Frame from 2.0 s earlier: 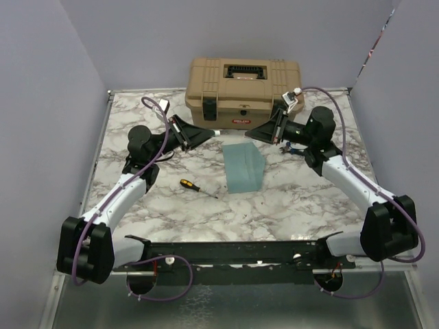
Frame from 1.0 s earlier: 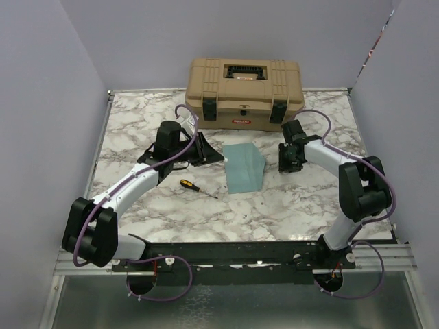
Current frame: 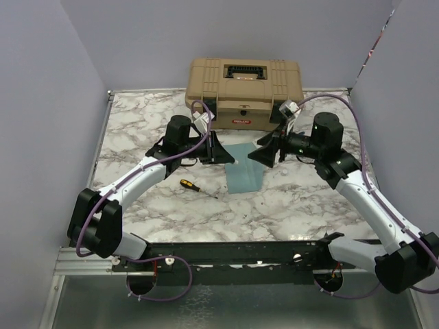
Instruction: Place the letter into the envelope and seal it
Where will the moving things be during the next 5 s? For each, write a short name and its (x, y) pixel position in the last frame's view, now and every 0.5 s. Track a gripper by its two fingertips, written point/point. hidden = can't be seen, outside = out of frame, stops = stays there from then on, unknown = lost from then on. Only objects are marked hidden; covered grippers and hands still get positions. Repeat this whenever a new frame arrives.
green and white glue stick: (230, 160) (233, 163) (234, 162) (236, 159) (238, 158) (235, 146) (230, 136) (226, 137) (224, 139) (225, 143) (228, 150)
robot's left gripper: (233, 160)/(234, 160) (235, 165)/(237, 164) (235, 164)/(237, 164) (238, 159)/(239, 158) (239, 157)/(240, 157) (234, 150)/(239, 149) (228, 142)/(233, 141) (228, 139)/(232, 140) (229, 138)/(230, 138) (231, 142)/(232, 143) (235, 154)/(235, 155)
robot's right gripper: (249, 153)/(257, 141) (232, 173)/(237, 157) (232, 168)/(233, 163) (233, 165)/(236, 158) (236, 164)/(237, 160) (232, 156)/(234, 153) (227, 149)/(229, 147) (222, 152)/(224, 151) (220, 153)/(221, 151) (226, 161)/(235, 149) (224, 146)/(231, 138)

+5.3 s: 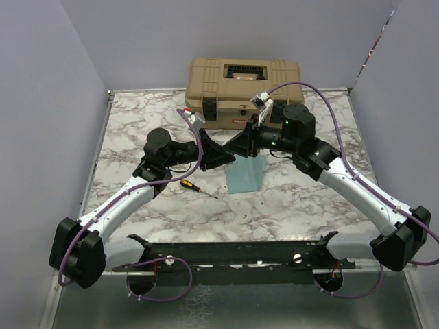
green and white glue stick: (230, 154) (230, 153) (230, 153) (229, 166) (229, 169) (229, 171) (225, 160) (220, 146) (223, 156) (225, 168) (221, 159)
robot's left gripper: (235, 156)/(235, 157) (233, 148)/(234, 151) (235, 151)/(236, 151) (235, 166)/(236, 167) (234, 175)/(234, 177) (233, 177)/(233, 178) (231, 168)/(232, 170) (223, 144)/(224, 146) (228, 162)/(229, 164) (230, 172)/(229, 175) (226, 166)/(226, 169)
robot's right gripper: (224, 145)/(227, 143) (227, 142)/(229, 140) (226, 139)/(228, 138) (226, 151)/(230, 137) (229, 173)/(228, 164) (230, 173)/(229, 165) (226, 160)/(226, 158) (220, 132)/(226, 132) (223, 157)/(229, 141) (228, 170)/(227, 164) (223, 159)/(223, 159)

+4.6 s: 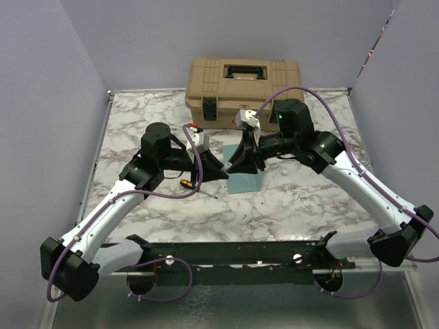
green and white glue stick: (225, 169) (219, 156) (216, 157) (224, 163) (226, 165) (226, 167) (228, 152) (230, 145) (232, 164) (230, 169) (229, 168)
robot's left gripper: (229, 172)/(229, 175) (224, 159)/(224, 162) (223, 158)/(224, 160) (229, 168)/(229, 171) (231, 170)/(230, 173) (231, 170)/(231, 173) (230, 160)/(231, 162) (236, 146)/(236, 149) (236, 168)/(235, 170) (234, 174)/(234, 176) (234, 173)/(233, 176)
robot's right gripper: (228, 171)/(227, 164) (222, 153)/(222, 152) (221, 148)/(232, 140) (226, 167)/(226, 159) (226, 166)/(226, 159) (227, 168)/(227, 162) (228, 146)/(228, 145) (236, 125)/(251, 126) (240, 166)/(243, 151) (236, 172)/(236, 156) (231, 168)/(230, 159)

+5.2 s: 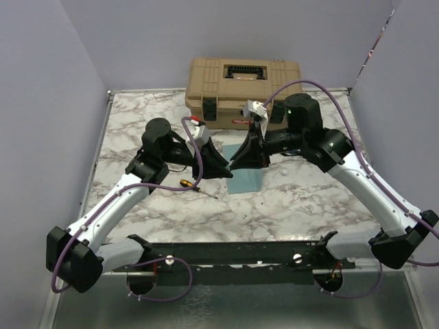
green and white glue stick: (228, 167) (226, 148) (225, 145) (230, 164) (229, 166) (226, 152) (224, 140) (227, 146) stops
robot's left gripper: (234, 172)/(234, 174) (228, 146)/(229, 148) (230, 147)/(232, 149) (235, 168)/(235, 170) (235, 169)/(235, 172) (231, 153)/(232, 155) (229, 140)/(230, 142) (231, 149)/(232, 152) (231, 149)/(232, 152) (228, 143)/(233, 152) (225, 145)/(231, 154)
robot's right gripper: (230, 165)/(230, 163) (228, 136)/(229, 136) (224, 134)/(235, 135) (226, 156)/(229, 144) (230, 166)/(231, 158) (227, 142)/(228, 141) (226, 127)/(230, 128) (227, 133)/(240, 131) (222, 142)/(227, 142) (224, 141)/(227, 141) (226, 141)/(229, 140)

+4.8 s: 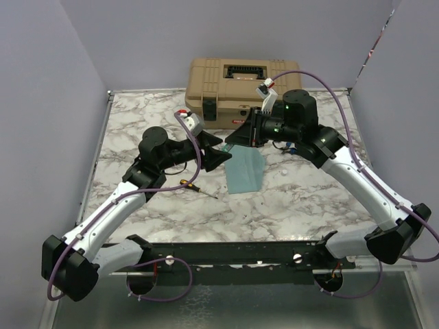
green and white glue stick: (227, 147) (226, 149) (224, 149) (224, 151) (225, 155) (226, 157) (239, 154) hidden hidden hidden hidden
robot's left gripper: (224, 142)/(232, 154) (226, 150)/(230, 157) (226, 154)/(228, 156) (228, 154)/(229, 156) (229, 158)/(230, 160) (226, 155)/(231, 167) (212, 145)/(226, 160) (219, 153)/(227, 153) (234, 154)/(234, 154) (235, 158)/(235, 158) (233, 160)/(233, 160)
robot's right gripper: (227, 140)/(229, 139) (226, 141)/(228, 141) (224, 141)/(227, 141) (219, 148)/(224, 147) (220, 155)/(224, 154) (223, 157)/(225, 156) (246, 152)/(250, 151) (254, 169)/(258, 169) (248, 169)/(252, 168) (246, 167)/(250, 166) (243, 167)/(246, 165)

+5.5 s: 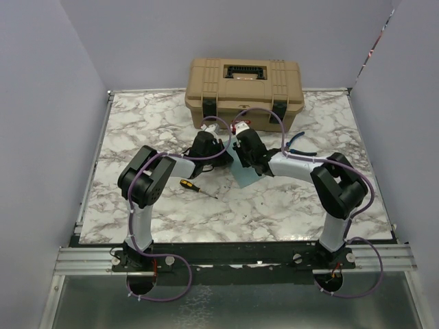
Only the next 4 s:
teal envelope: (246, 161) (247, 163) (249, 170) (250, 173) stops
robot's right gripper: (243, 157)/(247, 155) (240, 154)/(243, 152) (247, 170)/(250, 168) (245, 169)/(248, 167) (242, 164)/(246, 163) (249, 173)/(253, 171) (242, 162)/(245, 161) (246, 172)/(250, 171) (241, 164)/(245, 163)

